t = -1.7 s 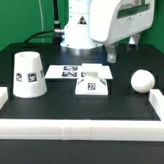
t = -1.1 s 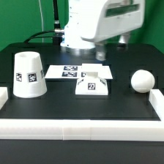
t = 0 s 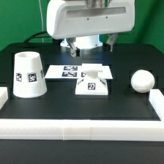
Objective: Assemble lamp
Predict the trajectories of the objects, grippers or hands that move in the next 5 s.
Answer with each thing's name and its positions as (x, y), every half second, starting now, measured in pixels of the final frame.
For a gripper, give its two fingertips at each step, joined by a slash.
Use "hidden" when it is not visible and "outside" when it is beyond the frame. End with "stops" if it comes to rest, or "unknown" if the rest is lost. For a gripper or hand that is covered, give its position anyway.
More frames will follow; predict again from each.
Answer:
white lamp base: (92, 81) (92, 81) (92, 81) (92, 81) (91, 82) (92, 83) (96, 88) (107, 99) (121, 106) (135, 109) (143, 111)
gripper: (77, 55)/(105, 52) (79, 56)/(108, 54) (76, 62)/(104, 61) (76, 69)/(103, 68) (80, 70)/(100, 69) (80, 70)/(100, 69) (84, 75)/(105, 74) (93, 85)/(117, 83) (111, 93)/(137, 91) (130, 99)/(158, 97) (129, 100)/(159, 97)

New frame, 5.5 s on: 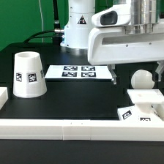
gripper: (120, 83)/(153, 81) (118, 68)/(148, 67) (120, 68)/(150, 66) (124, 69)/(154, 68) (128, 71)/(157, 69) (129, 70)/(158, 68) (127, 74)/(154, 72) (127, 81)/(155, 79) (126, 85)/(152, 84) (128, 85)/(150, 84) (128, 80)/(150, 77)

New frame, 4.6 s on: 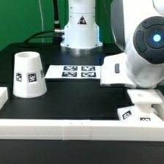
white lamp bulb: hidden hidden (140, 56) (138, 57) (137, 55) (134, 53) (135, 54) (143, 51) (146, 54) (147, 60) (148, 65)
gripper: (128, 85)/(150, 84) (128, 76)/(151, 72) (127, 63)/(151, 57) (127, 62)/(152, 55) (124, 60)/(151, 54) (119, 54)/(148, 50) (119, 55)/(147, 51) (131, 52)/(158, 49) (134, 56)/(161, 53) (135, 58)/(161, 56) (136, 65)/(163, 62)

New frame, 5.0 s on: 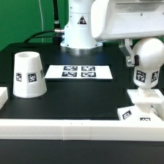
white lamp bulb: (148, 65) (148, 71) stops
gripper: (136, 65)/(163, 62) (136, 71)/(163, 67) (135, 73)/(162, 70) (133, 70)/outside (132, 59)/outside (134, 63)/outside (133, 69)/(163, 60) (133, 71)/(162, 62) (136, 70)/(160, 63) (133, 67)/outside (134, 66)/outside

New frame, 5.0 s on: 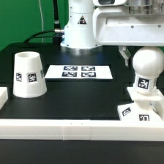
white lamp bulb: (147, 72) (148, 72) (148, 73) (148, 73) (149, 74) (148, 74) (148, 74) (147, 75) stops
gripper: (134, 66)/outside (138, 64)/(163, 69) (145, 63)/(163, 72) (142, 64)/outside (136, 67)/outside (130, 70)/outside (132, 73)/(162, 63) (145, 75)/(153, 65) (153, 77)/(145, 67) (151, 77)/(145, 68) (141, 77)/(148, 69)

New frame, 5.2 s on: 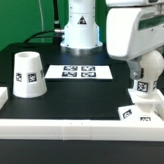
gripper: (138, 76)/(153, 69) (133, 75)/(156, 70) (132, 74)/(163, 72) (136, 72)/outside (132, 72)/outside (130, 73)/outside (132, 75)/outside (139, 77)/(158, 69) (142, 78)/(151, 69) (152, 78)/(144, 69) (159, 75)/(144, 68)

